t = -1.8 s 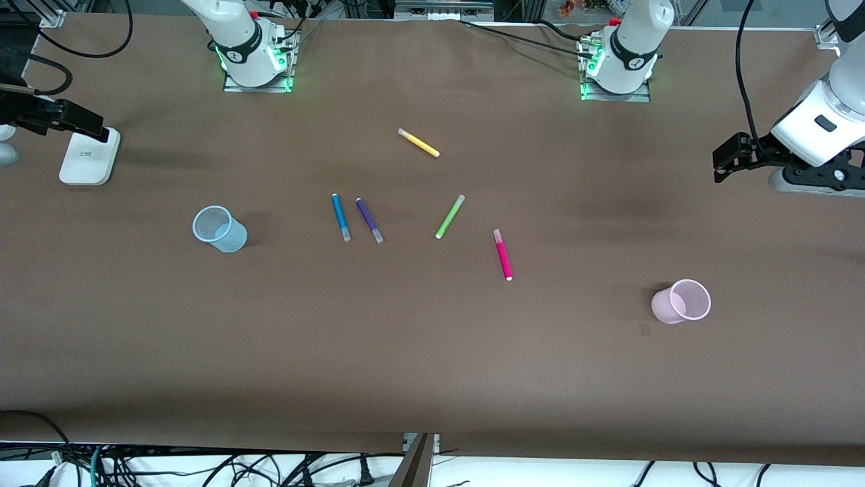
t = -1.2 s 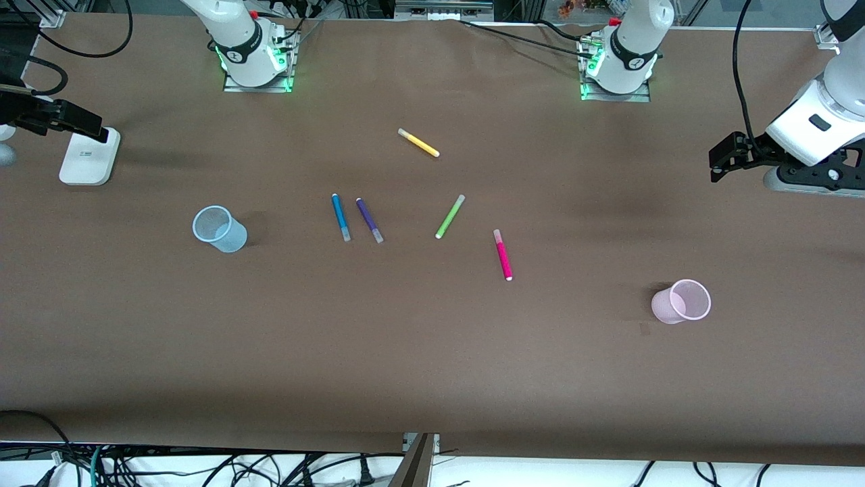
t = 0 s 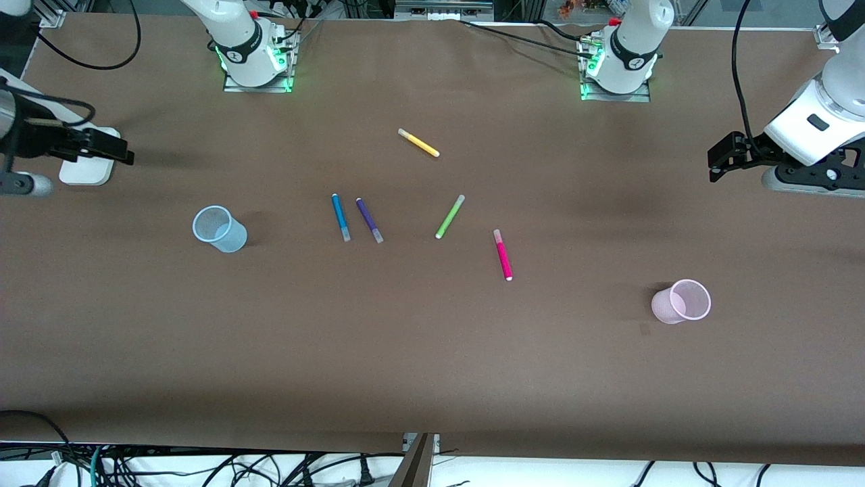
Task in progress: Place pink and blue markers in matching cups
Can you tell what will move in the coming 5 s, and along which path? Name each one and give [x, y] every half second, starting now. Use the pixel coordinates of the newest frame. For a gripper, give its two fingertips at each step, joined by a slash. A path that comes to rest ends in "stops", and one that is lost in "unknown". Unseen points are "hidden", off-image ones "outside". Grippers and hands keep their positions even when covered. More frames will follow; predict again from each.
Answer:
pink marker: [503, 254] [503, 254] [503, 254] [503, 254] [503, 254] [503, 254] hidden [503, 254] [503, 254] [499, 259] [520, 269]
robot's left gripper: [713, 177]/[771, 182] [711, 177]/[768, 182] [702, 178]/[759, 184] [661, 188]/[714, 199] [574, 237]/[618, 247] [517, 254]/[556, 261] [489, 240]/[526, 246] [480, 234]/[514, 238] [483, 233]/[505, 235] [491, 234]/[499, 235] [519, 239]/[526, 240]
robot's right gripper: [78, 157]/[129, 159] [129, 183]/[176, 183] [175, 206]/[219, 202] [230, 225]/[271, 218] [273, 228]/[310, 218] [305, 231]/[340, 221] [317, 236]/[350, 227] [322, 236]/[354, 227] [332, 235]/[348, 231] [336, 237]/[342, 235] [288, 235]/[295, 232]

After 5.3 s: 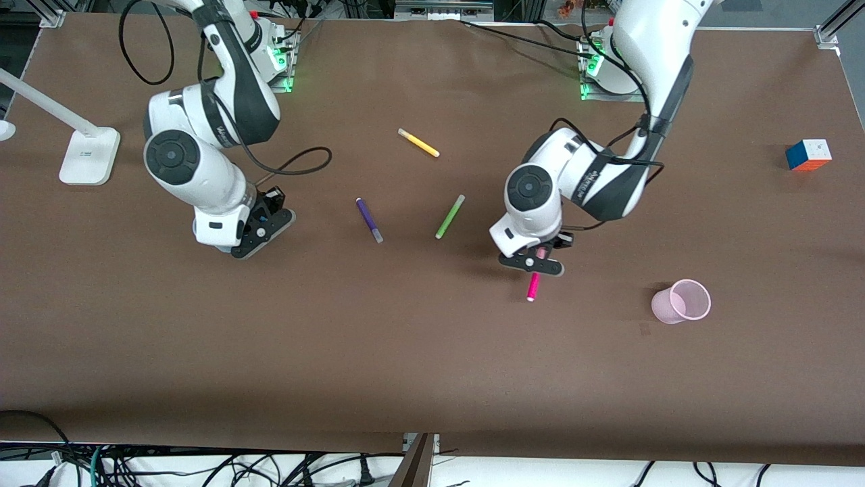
blue marker: hidden [233, 211] [213, 203] [210, 208] [210, 216] [210, 224] [212, 230] stops
pink marker: [537, 275] [591, 291] [660, 284] [704, 287] [699, 294] [694, 301] [690, 305] [690, 301] stops
robot's left gripper: [538, 243]/[545, 244] [599, 257]/[605, 259] [675, 249]/[682, 253] [743, 253]/[749, 259] [746, 265]/[752, 271] [738, 273]/[743, 279] [736, 274]/[742, 281] [715, 260]/[742, 290] [676, 245]/[721, 267] [668, 231]/[720, 248] [714, 210]/[772, 216]
robot's right gripper: [266, 227]/[272, 222] [239, 216]/[242, 209] [224, 208]/[225, 200] [223, 208]/[222, 201] [224, 208]/[223, 201] [223, 209]/[221, 197] [204, 233]/[205, 193] [184, 239]/[196, 202] [148, 228]/[177, 202] [140, 197]/[184, 188] [69, 152]/[125, 148]

